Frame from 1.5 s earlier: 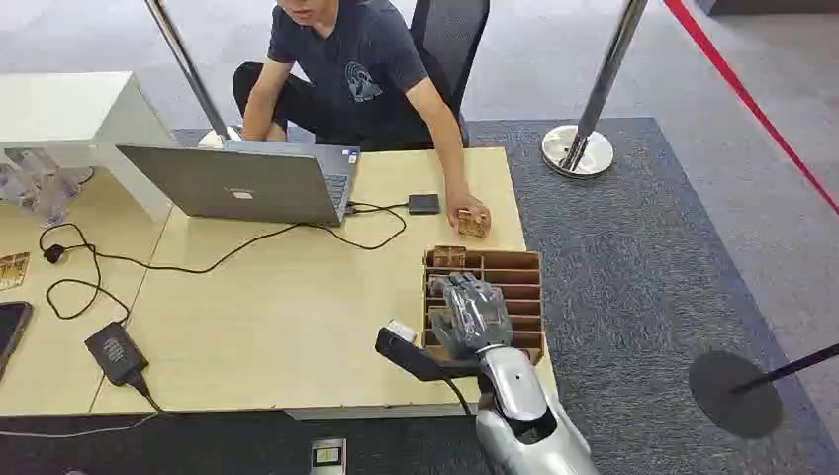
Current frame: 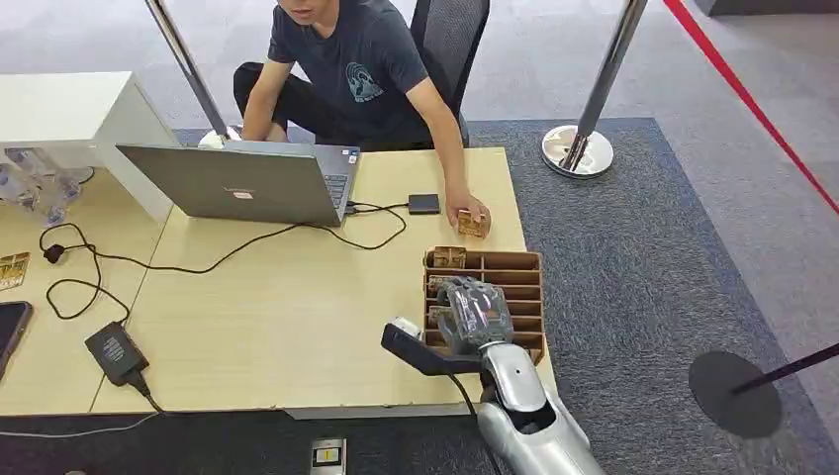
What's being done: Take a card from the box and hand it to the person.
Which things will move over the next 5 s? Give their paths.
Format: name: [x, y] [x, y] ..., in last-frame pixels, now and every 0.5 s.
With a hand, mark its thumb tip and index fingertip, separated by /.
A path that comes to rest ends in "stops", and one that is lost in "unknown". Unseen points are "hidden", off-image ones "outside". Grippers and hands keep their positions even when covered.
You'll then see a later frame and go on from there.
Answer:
thin gold card: [444, 316] [446, 315] [448, 314] [448, 312] [443, 314] [442, 312] [446, 300] [492, 282] [489, 272] [483, 253] [467, 227]
gold patterned card: [472, 224] [472, 224] [472, 224] [472, 224] [472, 224] [468, 224] [467, 226] hidden hidden hidden [448, 236]
five-fingered robot hand: [442, 316]/[438, 286] [444, 315]/[444, 294] [447, 314]/[447, 303] [446, 312]/[447, 303] [440, 314]/[442, 303] [439, 314]/[440, 303] [443, 304]/[444, 293] [482, 287]/[485, 276] [491, 279]/[493, 268] [490, 260]/[492, 250] [471, 232]/[473, 222]
human hand: [456, 230]/[477, 222] [456, 230]/[477, 222] [456, 230]/[477, 223] [456, 231]/[477, 223] [456, 230]/[477, 223] [452, 230]/[472, 222] [450, 227]/[469, 224] [439, 240]/[456, 245] [429, 243]/[447, 246] [436, 231]/[457, 233] [443, 203]/[472, 201]

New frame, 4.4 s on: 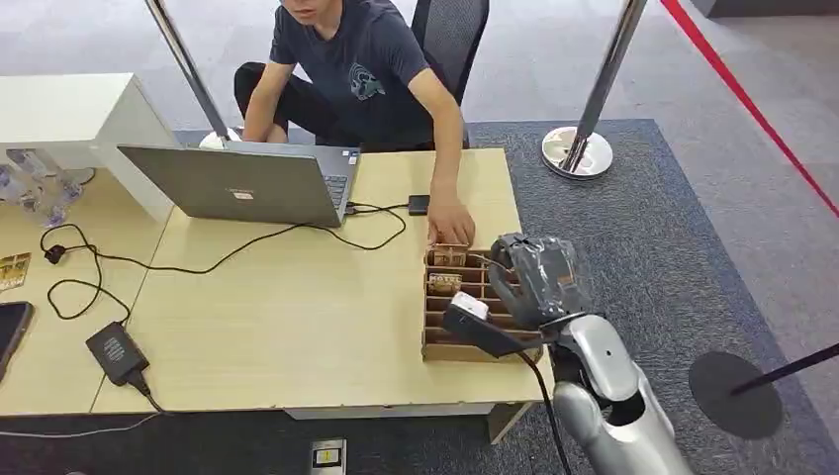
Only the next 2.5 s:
thin gold card: [486, 260] [470, 230] [458, 215] [458, 209] [460, 207] [460, 218]
five-fingered robot hand: [494, 268]/[497, 257] [474, 235]/[476, 225] [462, 220]/[464, 210] [459, 214]/[461, 204] [461, 214]/[463, 193] [469, 238]/[480, 172]
human hand: [430, 243]/[448, 245] [448, 199]/[478, 198] [429, 216]/[455, 209] [434, 213]/[456, 206] [440, 211]/[460, 205] [443, 218]/[463, 216]

